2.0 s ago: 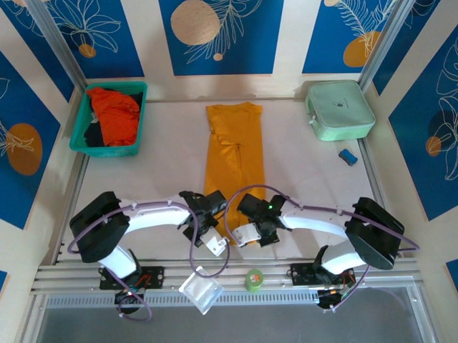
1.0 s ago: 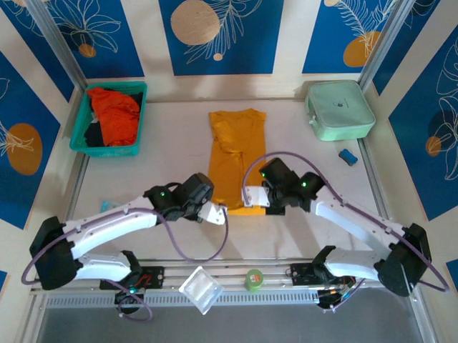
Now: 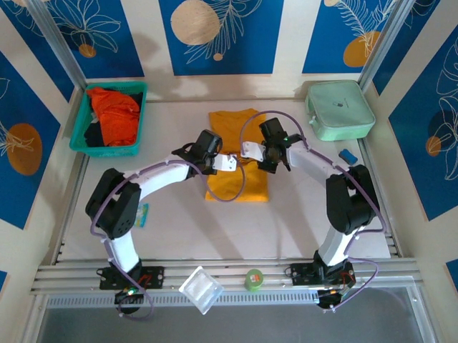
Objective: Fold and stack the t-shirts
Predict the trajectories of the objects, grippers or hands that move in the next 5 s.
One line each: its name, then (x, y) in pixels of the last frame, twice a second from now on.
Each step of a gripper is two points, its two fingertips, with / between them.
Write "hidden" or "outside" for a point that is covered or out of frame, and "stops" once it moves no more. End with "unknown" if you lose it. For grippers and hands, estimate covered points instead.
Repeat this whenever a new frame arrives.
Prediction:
robot's left gripper: (213, 157)/(213, 157) (212, 152)/(212, 160) (202, 134)/(205, 150) (202, 155)/(201, 177) (209, 189)/(199, 208) (212, 189)/(202, 207) (214, 193)/(206, 205) (213, 193)/(205, 203) (210, 196)/(205, 202) (208, 198)/(208, 198) (210, 187)/(209, 187)
robot's right gripper: (263, 161)/(263, 161) (261, 161)/(262, 158) (260, 148)/(265, 141) (267, 183)/(266, 171) (269, 204)/(264, 193) (269, 204)/(264, 195) (269, 204)/(265, 196) (268, 204)/(265, 196) (268, 204)/(265, 197) (264, 199)/(264, 199) (265, 203)/(265, 203)

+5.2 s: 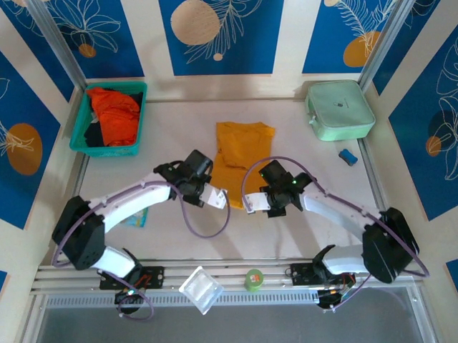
mustard yellow t-shirt: (241, 166) (234, 174) (233, 169) (235, 167) (235, 166) (235, 166) (235, 166) (235, 162) (236, 157) (235, 144) (232, 126)
robot's left gripper: (209, 192)/(208, 193) (201, 198)/(200, 199) (202, 158)/(202, 159) (206, 153)/(206, 153) (202, 132)/(206, 145) (178, 100)/(191, 112) (175, 151)/(189, 155) (197, 173)/(211, 174) (208, 172)/(215, 172) (211, 151)/(216, 151) (206, 133)/(211, 134)
robot's right gripper: (265, 206)/(265, 206) (268, 202)/(268, 201) (265, 156)/(265, 156) (263, 150)/(263, 149) (264, 145)/(270, 135) (279, 106)/(297, 99) (273, 161)/(289, 163) (258, 168)/(272, 171) (261, 174)/(262, 174) (258, 151)/(259, 151) (256, 133)/(256, 133)

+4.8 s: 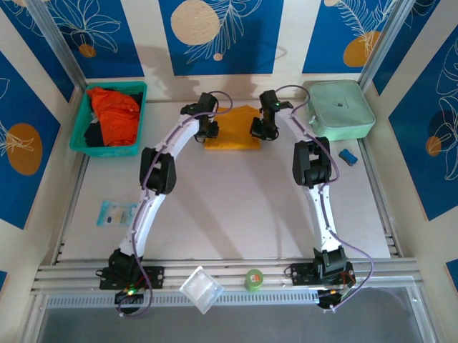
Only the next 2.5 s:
robot's left gripper: (207, 135)/(212, 135) (204, 129)/(210, 129) (194, 118)/(215, 120) (163, 86)/(190, 91) (142, 155)/(169, 161) (138, 168)/(163, 172)
robot's right gripper: (257, 138)/(257, 138) (256, 131)/(256, 131) (252, 119)/(270, 128) (273, 111)/(298, 116) (285, 171)/(310, 170) (286, 167)/(309, 164)

